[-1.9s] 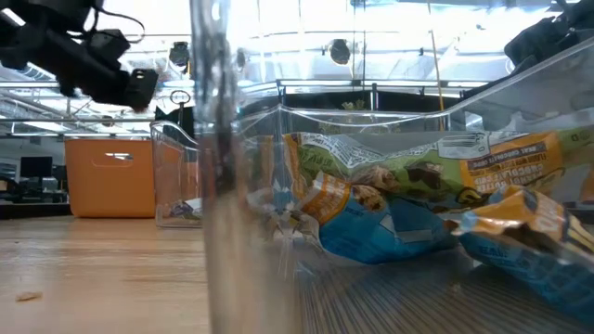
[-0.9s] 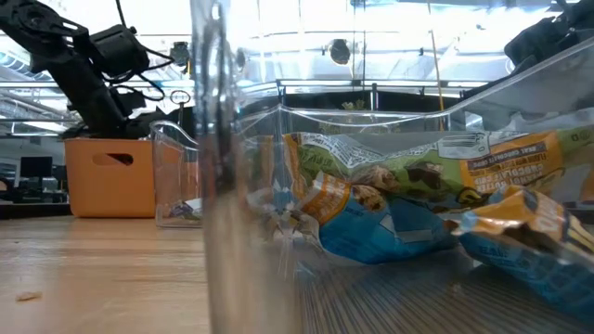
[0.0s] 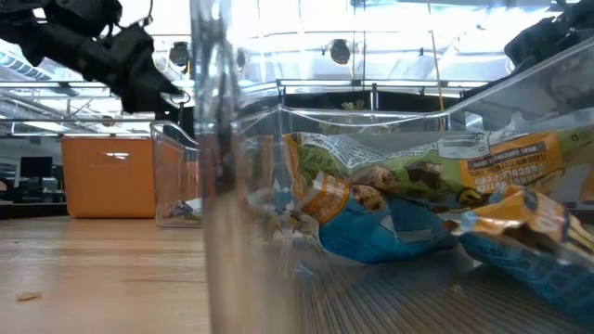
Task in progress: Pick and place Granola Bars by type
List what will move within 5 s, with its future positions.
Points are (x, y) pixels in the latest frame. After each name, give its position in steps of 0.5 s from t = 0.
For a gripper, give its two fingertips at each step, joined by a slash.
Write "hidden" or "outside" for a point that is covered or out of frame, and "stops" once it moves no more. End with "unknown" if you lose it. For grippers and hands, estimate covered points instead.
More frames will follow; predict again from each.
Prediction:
red and blue granola bar: hidden hidden hidden hidden hidden hidden hidden hidden (278, 72) (274, 41) (235, 35)
robot's left gripper: (181, 112)/(183, 98) (216, 93)/(219, 65) (252, 137)/(268, 125) (252, 190)/(272, 189) (254, 197)/(275, 199) (243, 200)/(263, 204) (252, 201)/(257, 202) (254, 190)/(254, 190) (252, 114)/(252, 114) (232, 39)/(232, 39) (176, 21)/(176, 21)

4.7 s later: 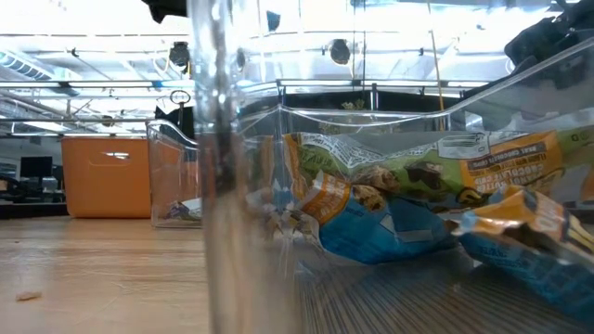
red and blue granola bar: (272, 20) (211, 44) (150, 68) (125, 108) (123, 122) hidden hidden hidden hidden hidden hidden
robot's left gripper: (215, 19)/(215, 19) (159, 30)/(159, 30) (139, 62)/(139, 62) (123, 100)/(123, 99) (124, 116)/(125, 116) (126, 127)/(127, 127) (125, 130)/(130, 127) (131, 117)/(135, 113) (150, 83)/(148, 79) (138, 76)/(131, 71) (136, 81)/(128, 76)

